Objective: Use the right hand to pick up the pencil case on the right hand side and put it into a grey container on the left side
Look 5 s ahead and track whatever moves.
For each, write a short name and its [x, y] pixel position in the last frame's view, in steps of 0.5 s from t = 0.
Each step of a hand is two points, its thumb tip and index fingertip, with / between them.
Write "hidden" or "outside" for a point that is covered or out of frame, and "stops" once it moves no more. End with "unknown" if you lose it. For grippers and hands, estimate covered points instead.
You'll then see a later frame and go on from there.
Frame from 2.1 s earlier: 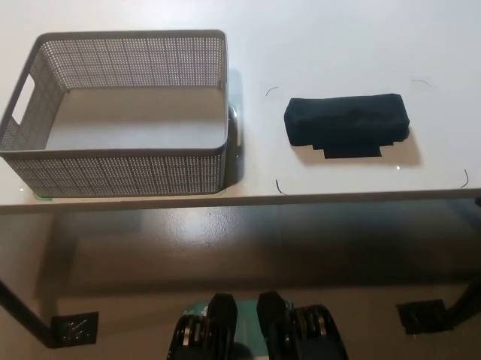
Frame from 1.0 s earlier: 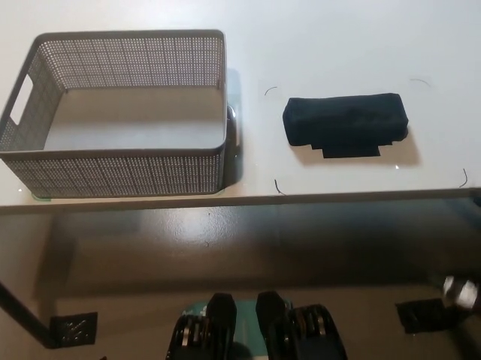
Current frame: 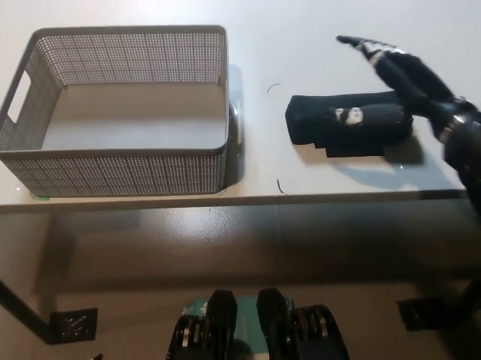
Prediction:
black pencil case: [346, 121] [346, 121] [346, 121] [346, 121] [346, 121] [346, 121] [348, 122] [352, 123] [354, 117] [339, 85] [269, 25]
left hand: [103, 358]/[101, 355] [103, 358]/[101, 356] outside [103, 358]/[101, 351] [105, 358]/[103, 343] [109, 355]/[108, 333] [112, 345]/[111, 323] [115, 336]/[113, 314] [116, 332]/[114, 309] [117, 334]/[114, 312] [118, 339]/[115, 317]
right hand: [318, 115]/[337, 38] [298, 111]/[310, 56] [315, 96]/[323, 43] [326, 92]/[334, 39] [325, 110]/[334, 65] [320, 131]/[330, 95] [322, 123]/[326, 90] [330, 114]/[333, 91] [332, 105]/[334, 85] [317, 69]/[314, 46] [253, 8]/[249, 0]

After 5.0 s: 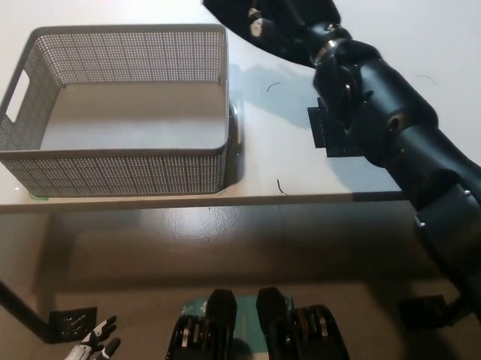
black pencil case: [269, 25] [183, 24] [126, 66] [147, 120] [156, 138] stops
left hand: [118, 339]/[115, 317] [129, 344]/[125, 322] [143, 345]/[137, 324] [153, 343]/[147, 324] [155, 345]/[149, 327] [155, 350]/[147, 333] [153, 356]/[144, 339] [149, 358]/[141, 345] [101, 339]/[98, 327] [78, 310]/[78, 297] [79, 268]/[84, 252]
right hand: [253, 8]/[249, 0] [165, 7]/[162, 0] [105, 44]/[100, 14] [106, 67]/[101, 10] [132, 94]/[138, 10] [187, 123]/[201, 39] [282, 174]/[308, 100] [364, 248]/[398, 185] [374, 349]/[402, 305] [382, 335]/[411, 308] [381, 294]/[409, 269]

